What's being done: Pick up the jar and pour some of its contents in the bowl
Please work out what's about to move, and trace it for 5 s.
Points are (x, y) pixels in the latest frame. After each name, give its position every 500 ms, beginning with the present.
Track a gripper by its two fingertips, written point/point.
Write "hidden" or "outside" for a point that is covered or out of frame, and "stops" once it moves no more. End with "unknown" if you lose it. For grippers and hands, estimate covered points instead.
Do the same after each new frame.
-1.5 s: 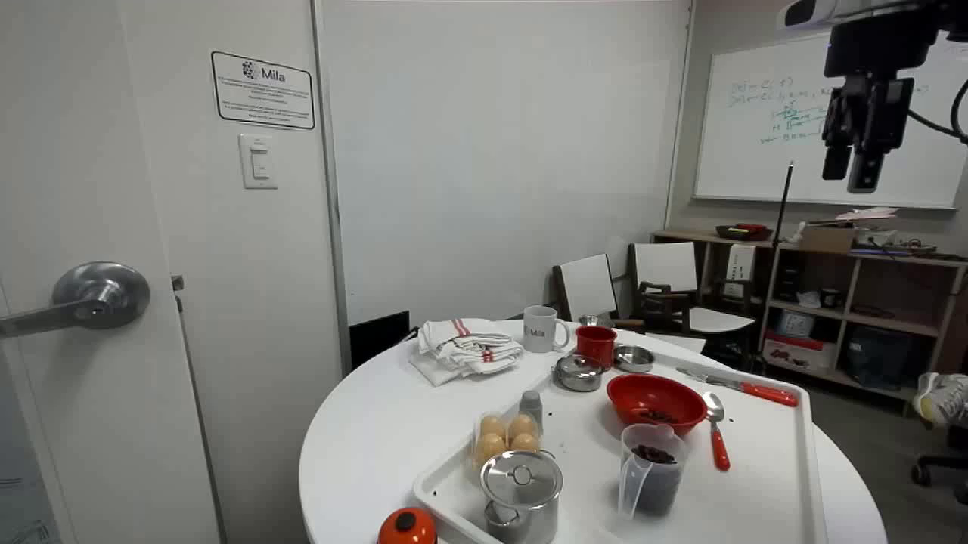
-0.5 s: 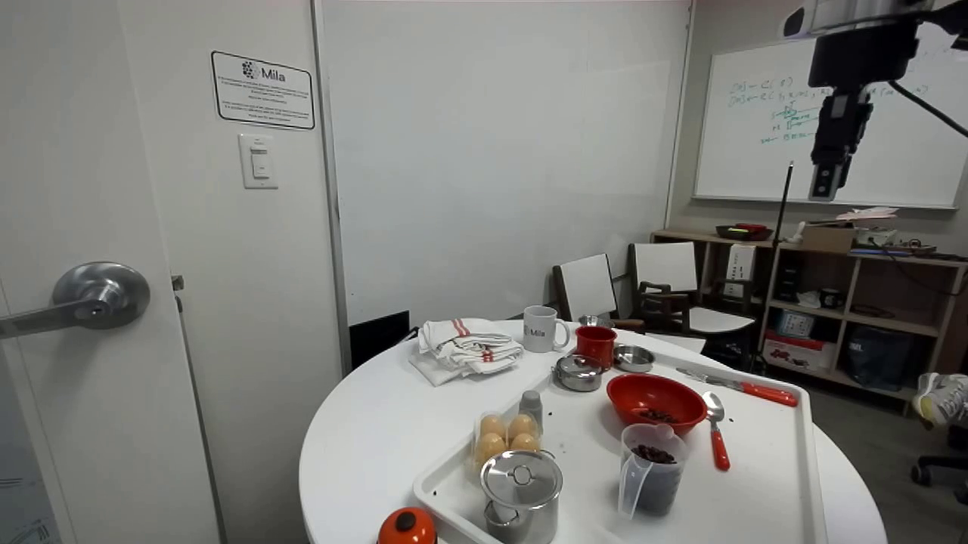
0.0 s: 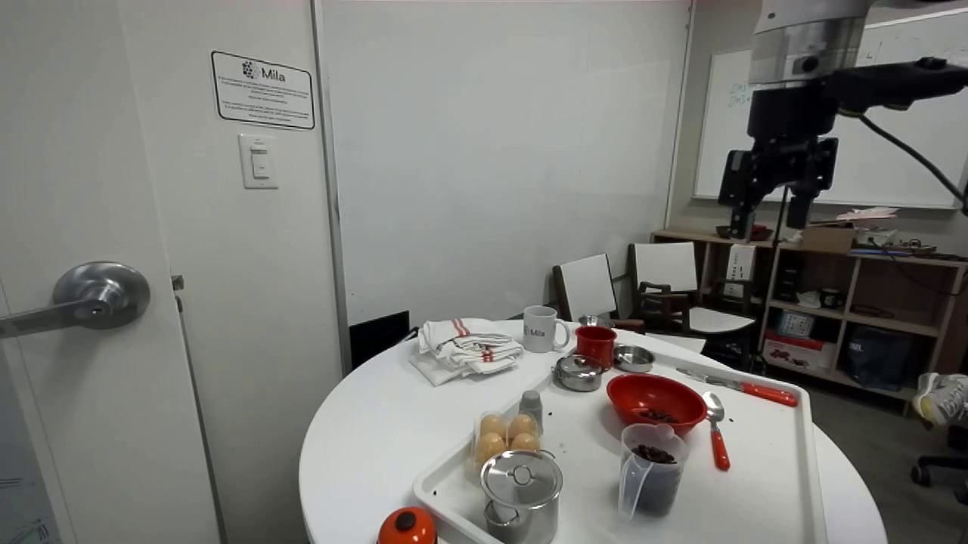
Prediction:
gripper: (790, 228)/(738, 241) (760, 261)/(694, 271) (764, 280)/(689, 285) (724, 367)/(642, 363) (689, 396)/(614, 384) (674, 409)/(599, 395) (700, 464)/(622, 455) (681, 494)/(612, 481) (658, 493)/(613, 484) (667, 488)/(595, 474) (652, 488)/(601, 476)

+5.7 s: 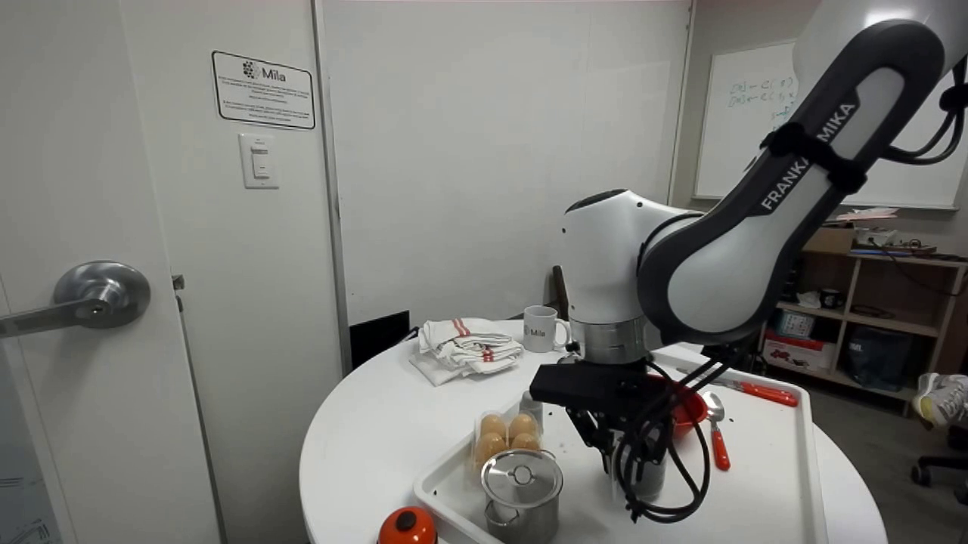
clear plastic jar with dark contents: (638, 461) (643, 440) (641, 405) (627, 379) (635, 349) (664, 359) (666, 357) (668, 355) (674, 360) (680, 354) (686, 347)
gripper: (633, 480)/(614, 475) (639, 463)/(620, 458) (648, 416)/(629, 413) (637, 394)/(619, 393) (637, 353)/(620, 350) (674, 362)/(655, 359) (688, 360)/(669, 359) (690, 359)/(672, 358) (698, 358)/(678, 358) (699, 331)/(681, 331) (711, 325)/(692, 325)

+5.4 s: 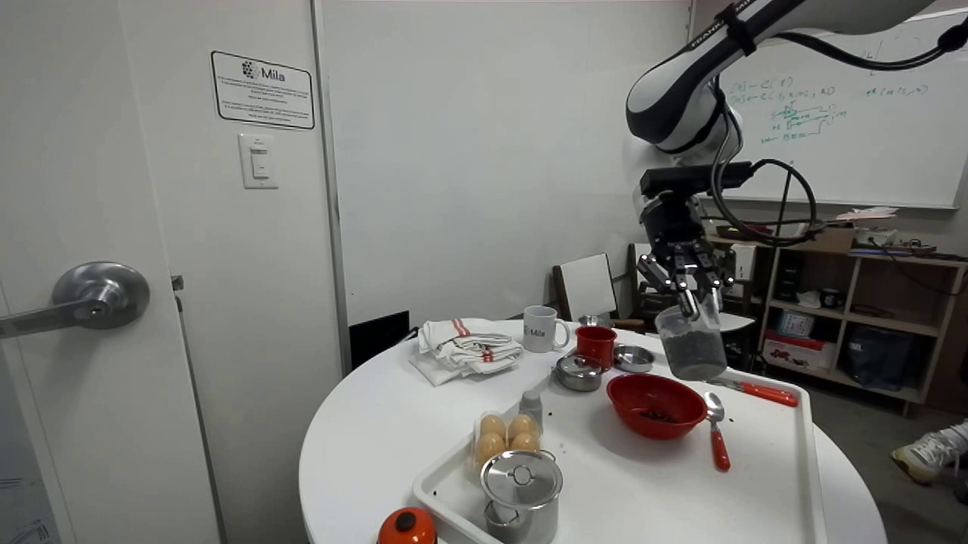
clear plastic jar with dark contents: (691, 342) (697, 322) (695, 319) (691, 320) (692, 312) (695, 311) (691, 312) (688, 312) (678, 319) (652, 343) (625, 367)
gripper: (718, 321)/(699, 322) (724, 299)/(705, 299) (725, 289)/(708, 290) (715, 292)/(697, 293) (717, 279)/(700, 280) (718, 279)/(701, 280) (716, 281)/(699, 282) (714, 279)/(698, 279) (701, 285)/(684, 286) (657, 318)/(640, 319) (634, 359)/(617, 362)

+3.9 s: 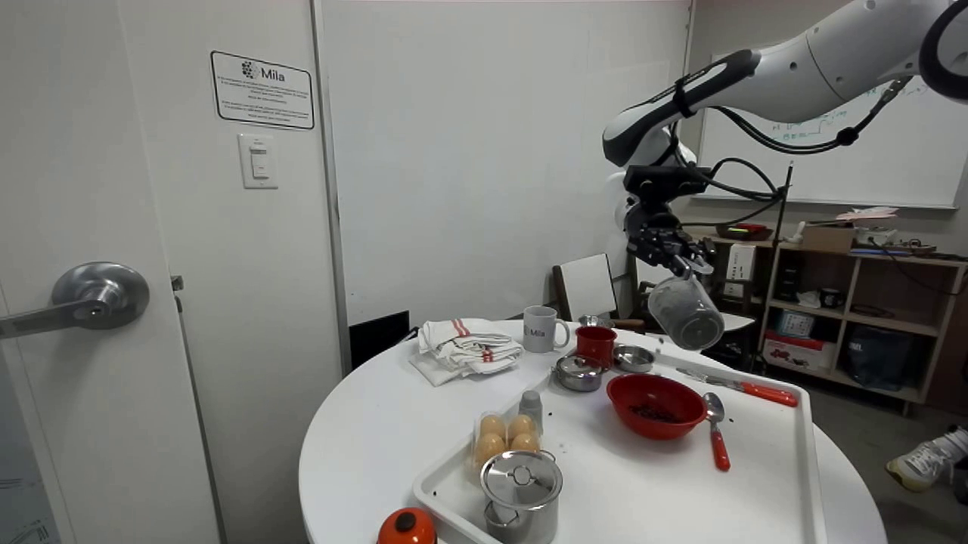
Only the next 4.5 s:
clear plastic jar with dark contents: (685, 313) (659, 337) (632, 360) (608, 384) (614, 412) (661, 450) (676, 459) stops
gripper: (710, 280)/(693, 280) (667, 308)/(650, 308) (641, 348)/(624, 351) (615, 387)/(598, 389) (620, 424)/(602, 424) (676, 467)/(657, 467) (708, 492)/(677, 491) (746, 494)/(675, 493) (748, 448)/(676, 447) (783, 383)/(722, 396)

